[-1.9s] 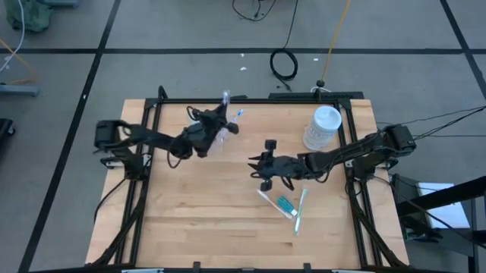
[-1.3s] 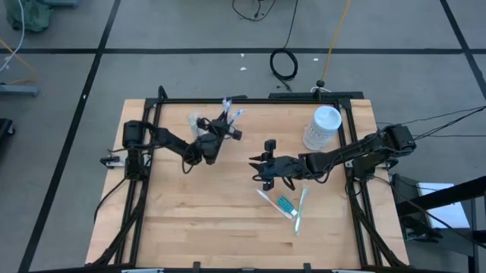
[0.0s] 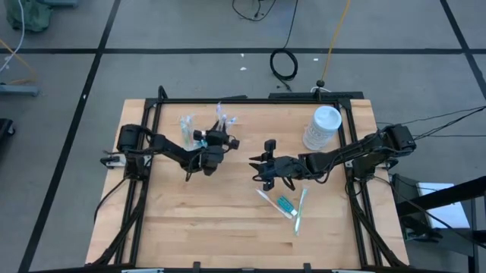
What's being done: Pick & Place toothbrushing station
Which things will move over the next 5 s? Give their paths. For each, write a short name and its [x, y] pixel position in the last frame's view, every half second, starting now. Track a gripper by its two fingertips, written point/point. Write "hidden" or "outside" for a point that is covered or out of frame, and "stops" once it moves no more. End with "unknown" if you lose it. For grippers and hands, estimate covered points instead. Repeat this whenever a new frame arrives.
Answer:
robot's left gripper: [218, 122]/[224, 123] [211, 118]/[220, 120] [223, 104]/[230, 107] [221, 109]/[228, 113] [218, 99]/[226, 103] [217, 106]/[224, 110] [207, 99]/[215, 104] [236, 157]/[238, 166] [260, 191]/[259, 200] [281, 204]/[279, 213] [275, 204]/[273, 213]
robot's right gripper: [249, 162]/[249, 158] [249, 162]/[249, 158] [248, 162]/[248, 158] [248, 161]/[248, 157] [248, 161]/[248, 157] [248, 161]/[248, 157] [247, 159]/[248, 155] [251, 173]/[251, 163] [272, 183]/[273, 174] [277, 179]/[278, 171] [277, 179]/[278, 171]

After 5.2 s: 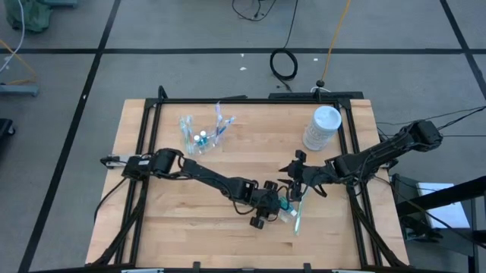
white and orange toothbrush: [272, 206] [262, 202] [235, 180] [211, 154] [192, 132] stops
robot's left gripper: [272, 205]/[270, 210] [260, 207]/[260, 208] [236, 180]/[236, 180] [205, 138]/[205, 138] [196, 129]/[196, 129] [191, 133]/[191, 134] [188, 141]/[188, 141] [189, 145]/[190, 145] [187, 141]/[192, 143] [186, 135]/[193, 139] [187, 141]/[194, 147]
robot's right gripper: [277, 179]/[278, 171] [277, 179]/[278, 171] [277, 179]/[278, 171] [276, 179]/[277, 171] [275, 179]/[276, 171] [275, 179]/[276, 171] [275, 179]/[276, 171] [275, 179]/[276, 171] [275, 179]/[276, 171] [275, 179]/[276, 171] [282, 204]/[281, 197]

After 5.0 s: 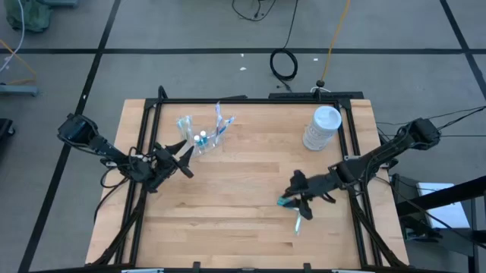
green and white toothbrush: [300, 212] [300, 212] [301, 211] [303, 208] [305, 209] [303, 206] [289, 189] [273, 174] [244, 172] stops
robot's left gripper: [187, 141]/[194, 147] [188, 143]/[194, 149] [188, 144]/[195, 150] [188, 144]/[195, 150] [188, 144]/[195, 150] [189, 144]/[195, 150] [188, 143]/[195, 149] [189, 143]/[195, 149] [207, 158]/[209, 167] [231, 161]/[234, 171] [232, 165]/[234, 175]
robot's right gripper: [282, 204]/[281, 197] [301, 210]/[303, 204] [304, 202]/[308, 198] [297, 190]/[300, 186] [295, 194]/[296, 188] [293, 195]/[295, 190] [288, 188]/[288, 188] [264, 167]/[264, 167] [236, 168]/[236, 168] stops

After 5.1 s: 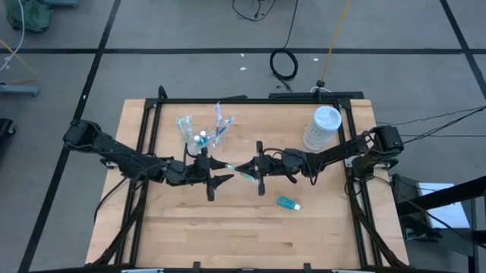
green and white toothbrush: [242, 173] [244, 176] [241, 170] [227, 151] [209, 131] [204, 132] [212, 128] stops
robot's left gripper: [232, 165]/[234, 175] [233, 163]/[235, 170] [234, 165]/[234, 166] [224, 144]/[224, 145] [200, 124]/[201, 125] [198, 123]/[199, 123] [208, 125]/[209, 125] [211, 122]/[215, 126] [205, 121]/[211, 128] [209, 131]/[214, 138] [210, 132]/[215, 139]
robot's right gripper: [235, 168]/[235, 168] [236, 168]/[236, 168] [236, 166]/[236, 164] [238, 163]/[239, 156] [245, 160]/[247, 152] [245, 161]/[247, 152] [245, 161]/[247, 152] [245, 165]/[247, 156] [264, 205]/[263, 196] [290, 210]/[291, 202] [293, 209]/[294, 201]

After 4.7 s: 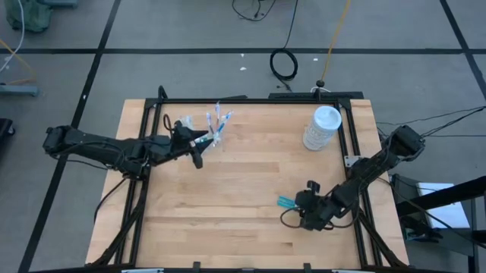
teal toothpaste tube: [289, 203] [286, 204] [276, 204] [258, 198] [254, 189] [252, 187] [250, 186] [250, 183] [252, 176] [254, 169] [257, 162]
robot's left gripper: [209, 131]/[214, 139] [210, 132]/[215, 139] [228, 153]/[228, 162] [239, 176]/[239, 183] [250, 179]/[253, 186] [257, 182]/[258, 190] [256, 183]/[257, 187] [254, 181]/[255, 185] [258, 164]/[259, 169] [252, 155]/[252, 161] [266, 152]/[266, 158]
robot's right gripper: [294, 210]/[295, 202] [293, 208]/[293, 202] [281, 210]/[280, 205] [264, 193]/[261, 189] [260, 187]/[257, 183] [257, 184]/[255, 181] [257, 185]/[254, 180] [267, 176]/[267, 169] [257, 164]/[260, 155] [253, 165]/[254, 155] [257, 166]/[256, 156]

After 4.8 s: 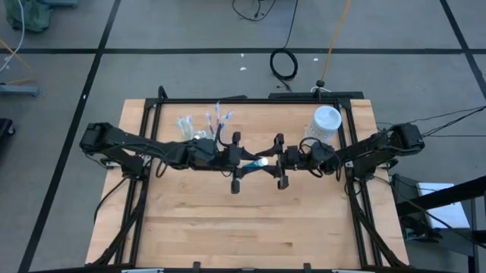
teal toothpaste tube: [255, 165] [259, 158] [261, 158] [263, 159] [260, 158] [257, 159] [253, 161] [251, 159] [251, 159] [241, 156] [219, 146]
robot's left gripper: [264, 156]/[264, 163] [265, 150]/[266, 157] [272, 152]/[273, 158] [272, 152]/[273, 159] [269, 151]/[270, 160] [254, 148]/[255, 157] [248, 147]/[250, 155] [253, 151]/[255, 163] [254, 152]/[254, 159] [245, 153]/[245, 158] [210, 133]/[213, 137]

